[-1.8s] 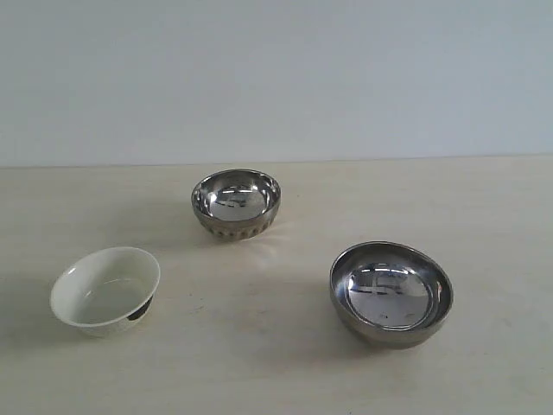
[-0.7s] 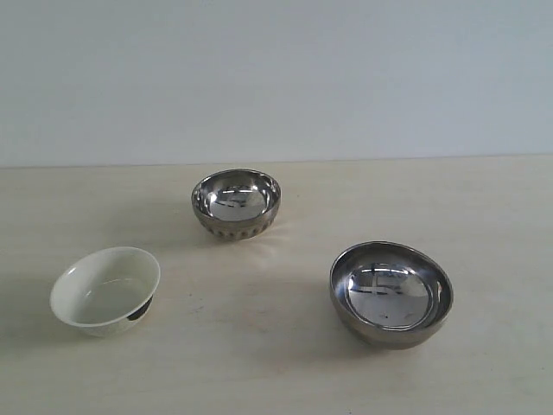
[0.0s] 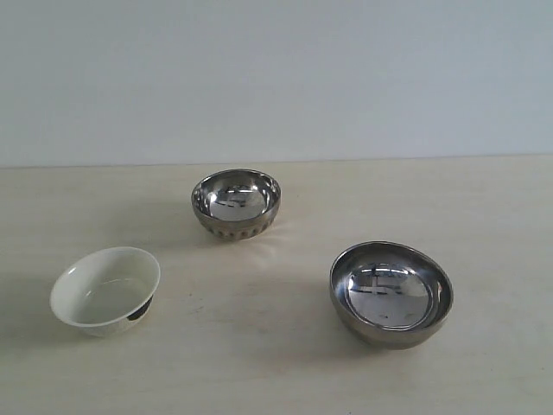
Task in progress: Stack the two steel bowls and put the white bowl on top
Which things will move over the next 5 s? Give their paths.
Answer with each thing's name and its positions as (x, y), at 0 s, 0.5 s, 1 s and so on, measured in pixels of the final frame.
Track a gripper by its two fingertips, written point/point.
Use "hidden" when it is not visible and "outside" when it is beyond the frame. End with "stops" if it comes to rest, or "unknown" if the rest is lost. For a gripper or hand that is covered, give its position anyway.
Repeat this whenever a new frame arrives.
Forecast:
large smooth steel bowl: (391, 294) (391, 294) (382, 292) (340, 281) (298, 270) (261, 266) (247, 286) (234, 303) (230, 310) stops
robot's right gripper: outside (482, 208)/outside (388, 259)/(451, 260) (402, 294)/(436, 296) (399, 280)/(407, 281) (284, 251)/(291, 251) (269, 277)/(276, 277) (268, 289)/(276, 289) (263, 297)/(271, 296) (244, 293)/(283, 290) (239, 179)/(290, 182)

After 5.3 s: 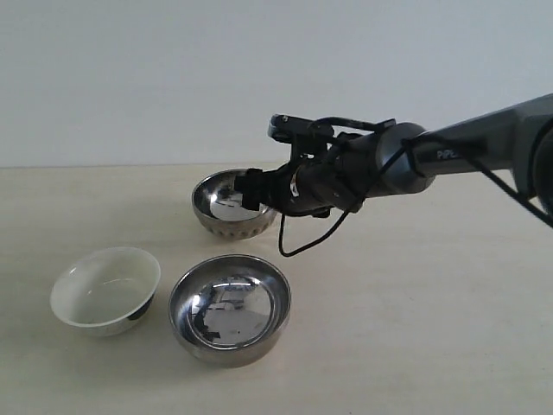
large smooth steel bowl: (229, 310) (229, 310) (229, 310) (229, 310) (229, 310) (229, 310) (228, 311) (230, 306) (234, 299) stops
dimpled steel bowl: (236, 204) (229, 211) (230, 176) (225, 201) (238, 268) (223, 283) (221, 289) (225, 289) (232, 285) (232, 288) (230, 291)
robot's right gripper: (246, 198)/(292, 204) (265, 213)/(267, 213) (271, 173)/(273, 173) (270, 198)/(271, 198) (281, 248)/(282, 248) (260, 258)/(262, 258) (260, 272)/(261, 271) (255, 272)/(264, 269) (237, 266)/(274, 254) (237, 235)/(269, 225) (267, 235)/(267, 234)

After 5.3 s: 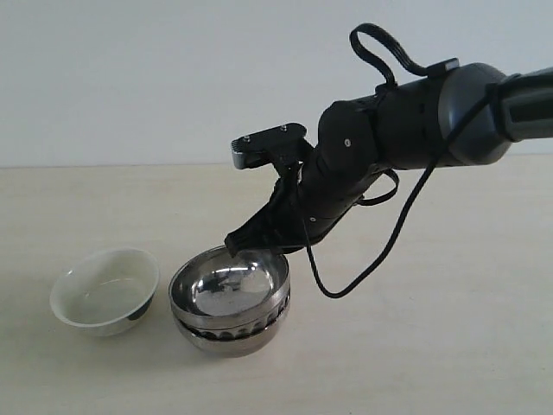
white ceramic bowl: (105, 291) (105, 291) (105, 291) (105, 291) (105, 291) (105, 291) (111, 292) (119, 293) (143, 282) (178, 264) (212, 246)
robot's right gripper: (270, 247)/(270, 247) (199, 286)/(199, 286) (202, 320)/(202, 320) (190, 296)/(190, 296) (144, 267)/(161, 253) (60, 352)/(105, 290) (50, 365)/(88, 306) (64, 375)/(92, 328) (71, 336)/(71, 335) (48, 276)/(48, 275) (161, 260)/(161, 260)

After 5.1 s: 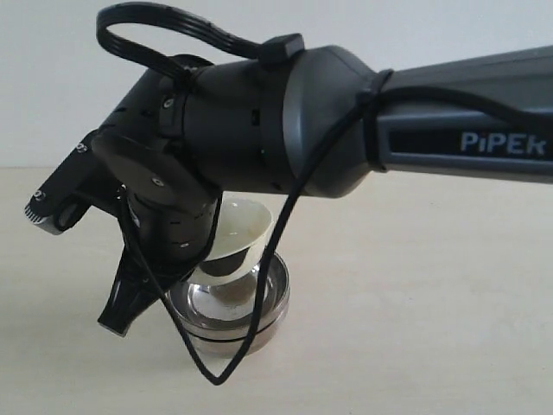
large smooth steel bowl: (231, 303) (231, 303) (231, 303) (230, 305) (219, 311) (219, 312) (219, 311) (219, 316) (224, 316) (223, 311) (222, 305)
dimpled steel bowl: (229, 293) (229, 293) (229, 293) (229, 295) (219, 301) (218, 301) (217, 301) (219, 306) (222, 306) (222, 301) (222, 296)
white ceramic bowl: (219, 242) (231, 271) (234, 278) (232, 288) (225, 294) (220, 298) (216, 297) (219, 302) (222, 302) (222, 297) (223, 291)
robot's right gripper: (165, 265)/(166, 264) (181, 295)/(182, 294) (181, 298)/(181, 298) (186, 315)/(186, 314) (166, 330)/(193, 294) (159, 276)/(188, 243) (208, 316)/(208, 316) (193, 330)/(193, 330) (204, 300)/(204, 299) (222, 323)/(222, 322) (212, 342)/(213, 341)

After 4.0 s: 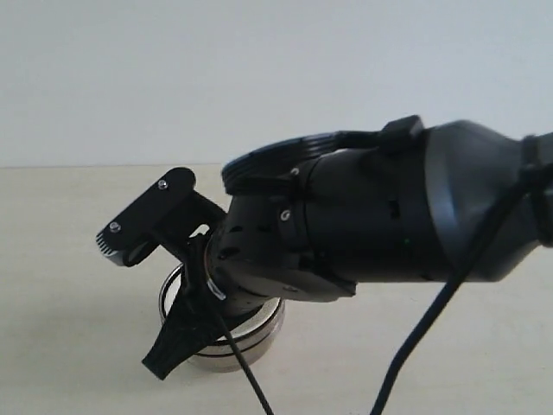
large smooth steel bowl: (224, 316) (223, 311) (222, 305) (224, 299) stops
dimpled steel bowl: (222, 306) (222, 301) (222, 296) (223, 290) stops
white ceramic bowl: (222, 302) (222, 297) (223, 291) (224, 285) stops
robot's right gripper: (204, 300)/(204, 299) (222, 323)/(222, 322) (212, 342)/(213, 341) (212, 283)/(212, 283) (281, 170)/(281, 170) (408, 77)/(408, 77) outside outside stops

